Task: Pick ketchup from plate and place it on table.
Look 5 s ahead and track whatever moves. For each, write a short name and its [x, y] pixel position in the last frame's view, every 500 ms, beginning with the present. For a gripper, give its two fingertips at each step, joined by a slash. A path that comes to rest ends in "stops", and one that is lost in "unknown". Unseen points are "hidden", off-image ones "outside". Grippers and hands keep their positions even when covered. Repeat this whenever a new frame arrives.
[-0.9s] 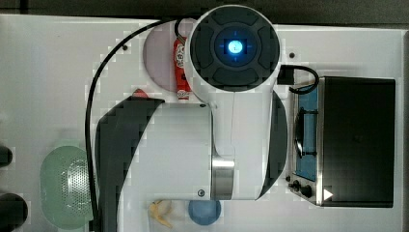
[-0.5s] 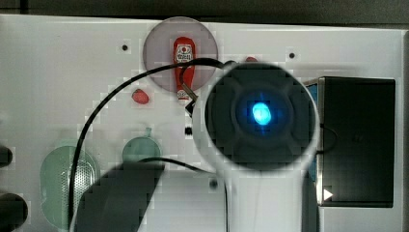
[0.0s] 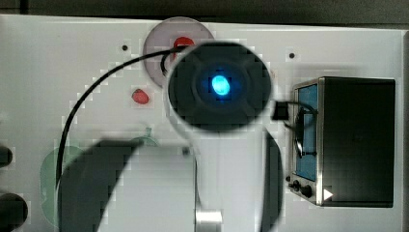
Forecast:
red ketchup bottle: [184, 68] hidden hidden hidden [184, 68] hidden hidden hidden hidden hidden [240, 115]
gripper: [226, 140]/[192, 108] [211, 113]/[181, 95] [210, 98]/[182, 90] [205, 67]/[178, 65] [198, 72]/[172, 71] [194, 72]/[174, 71] [192, 66]/[173, 65] [204, 65]/[184, 61] [230, 60]/[204, 51] [255, 100]/[230, 89] [244, 136]/[224, 127]

